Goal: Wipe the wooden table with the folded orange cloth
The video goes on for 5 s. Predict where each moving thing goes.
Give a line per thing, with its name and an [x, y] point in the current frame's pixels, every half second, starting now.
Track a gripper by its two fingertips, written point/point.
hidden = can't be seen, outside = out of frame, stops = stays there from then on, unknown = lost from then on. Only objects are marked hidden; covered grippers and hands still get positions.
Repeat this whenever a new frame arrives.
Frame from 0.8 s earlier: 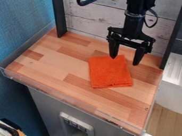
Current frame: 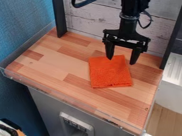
folded orange cloth: [110, 72] [110, 72] [110, 72] [110, 72] [110, 72] [110, 75] [111, 80] [109, 86] [107, 82] [104, 74] [103, 70]
black robot gripper: [110, 60]/[132, 64] [110, 60]/[122, 63] [110, 61]/[113, 61] [108, 69]/[111, 70] [106, 77]/[109, 77] [106, 79]/[109, 80] [106, 85]/[110, 85] [103, 89]/[109, 91] [92, 71]/[102, 74] [80, 48]/[93, 52] [72, 35]/[87, 39]

